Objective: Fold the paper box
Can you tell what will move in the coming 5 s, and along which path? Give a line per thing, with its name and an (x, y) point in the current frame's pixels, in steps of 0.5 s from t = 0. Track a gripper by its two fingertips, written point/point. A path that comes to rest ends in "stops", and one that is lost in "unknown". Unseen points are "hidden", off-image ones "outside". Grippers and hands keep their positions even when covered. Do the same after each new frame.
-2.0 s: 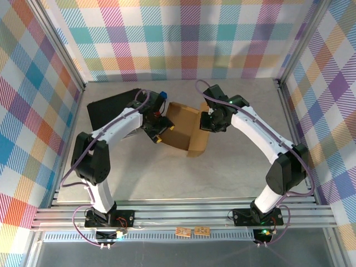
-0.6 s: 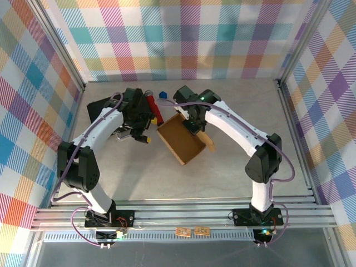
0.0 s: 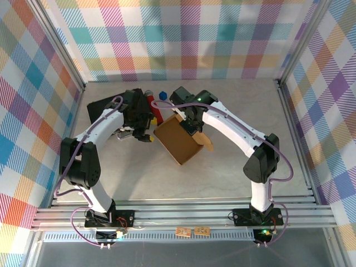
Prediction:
brown cardboard box: (182, 137) (182, 137) (182, 137) (181, 136) (180, 137) (177, 139) (173, 139) (170, 138) stops
robot's left gripper: (153, 138)/(156, 125) (154, 138)/(156, 129) (156, 135)/(158, 127) (158, 133)/(160, 126) (159, 133)/(160, 126) (151, 139)/(156, 123) (132, 133)/(139, 119) (144, 116)/(146, 106) (156, 117)/(159, 108) (154, 116)/(158, 104) (157, 118)/(162, 106)
robot's right gripper: (193, 126)/(194, 126) (193, 127)/(193, 126) (192, 127)/(193, 126) (190, 128)/(190, 128) (186, 132)/(187, 131) (185, 131)/(186, 130) (182, 130)/(182, 130) (178, 130)/(178, 129) (177, 130)/(177, 129) (182, 128)/(182, 127) (184, 127)/(184, 127)

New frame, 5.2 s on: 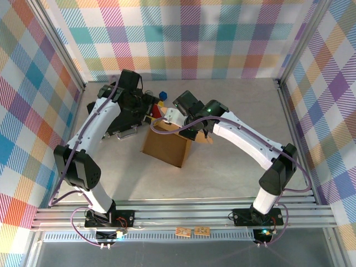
brown cardboard box: (171, 138) (172, 139) (174, 140) (178, 138) (181, 135) (183, 137) (183, 141) (183, 142) (184, 142) (185, 144) (186, 145)
robot's left gripper: (158, 120)/(163, 108) (158, 120)/(162, 107) (161, 124)/(164, 111) (166, 124)/(169, 111) (168, 123)/(169, 117) (169, 124)/(170, 124) (166, 126)/(166, 126) (166, 127)/(166, 127) (166, 126)/(166, 126) (166, 128)/(166, 128) (168, 129)/(168, 129)
robot's right gripper: (184, 128)/(185, 127) (185, 128)/(185, 127) (185, 129)/(185, 129) (187, 126)/(188, 126) (188, 122)/(188, 122) (189, 125)/(189, 124) (192, 118)/(202, 107) (223, 109)/(230, 116) (210, 122)/(215, 129) (203, 126)/(208, 133) (206, 128)/(213, 135)

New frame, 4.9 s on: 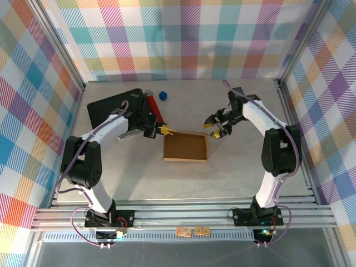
brown cardboard box: (186, 145) (186, 143) (186, 141) (187, 140) (187, 144) (187, 149) (187, 154) stops
robot's left gripper: (168, 131)/(168, 131) (168, 124)/(168, 124) (169, 124)/(169, 124) (170, 125)/(170, 125) (169, 131)/(169, 131) (161, 151)/(165, 146) (160, 154)/(164, 150) (160, 157)/(164, 153) (159, 159)/(166, 153) (167, 160)/(168, 159) (165, 160)/(166, 159)
robot's right gripper: (204, 128)/(210, 135) (208, 122)/(214, 129) (207, 129)/(213, 136) (205, 126)/(209, 133) (203, 133)/(207, 136) (201, 141)/(205, 143) (202, 146)/(207, 148) (204, 150)/(207, 150) (204, 149)/(207, 149) (204, 144)/(214, 145) (205, 144)/(213, 149)

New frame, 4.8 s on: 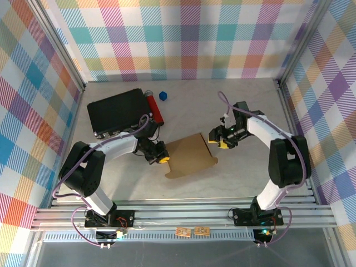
brown cardboard box: (188, 156) (184, 155) (183, 155) (181, 148) (180, 141) (182, 139) (183, 137) (175, 142) (167, 146) stops
robot's left gripper: (166, 160)/(167, 159) (162, 159)/(162, 159) (162, 159)/(162, 159) (147, 151)/(154, 142) (156, 149)/(159, 134) (166, 147)/(166, 132) (168, 141)/(167, 133) (158, 152)/(158, 144) (154, 156)/(154, 148) stops
robot's right gripper: (208, 142)/(217, 146) (201, 145)/(207, 150) (196, 147)/(200, 152) (195, 144)/(198, 149) (194, 135)/(197, 142) (195, 132)/(197, 139) (198, 127)/(201, 138) (216, 120)/(222, 123) (194, 144)/(200, 138) (193, 137)/(194, 136) (193, 137)/(194, 137)

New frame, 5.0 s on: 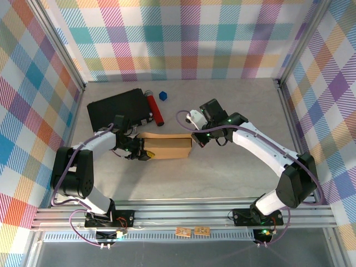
robot's left gripper: (153, 156)/(153, 148) (153, 156)/(153, 148) (153, 156)/(153, 148) (152, 156)/(152, 148) (151, 157)/(151, 150) (151, 158)/(151, 150) (150, 158)/(150, 150) (150, 157)/(150, 150) (145, 155)/(146, 138) (136, 162)/(141, 142) (112, 138)/(122, 130)
robot's right gripper: (193, 137)/(194, 137) (193, 141)/(195, 139) (194, 141)/(194, 140) (191, 137)/(192, 137) (190, 138)/(190, 138) (188, 137)/(188, 137) (186, 136)/(186, 135) (186, 142)/(187, 142) (186, 139)/(186, 139) (188, 136)/(189, 136) (189, 133)/(189, 133)

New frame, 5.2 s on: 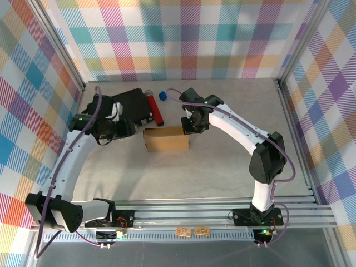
robot's left gripper: (121, 133)/(132, 131) (130, 128)/(142, 132) (136, 126)/(145, 131) (140, 125)/(144, 127) (142, 121)/(143, 122) (144, 125)/(144, 125) (144, 128)/(144, 128) (145, 128)/(145, 128) (146, 128)/(146, 128) (144, 132)/(150, 130) (136, 129)/(145, 129)

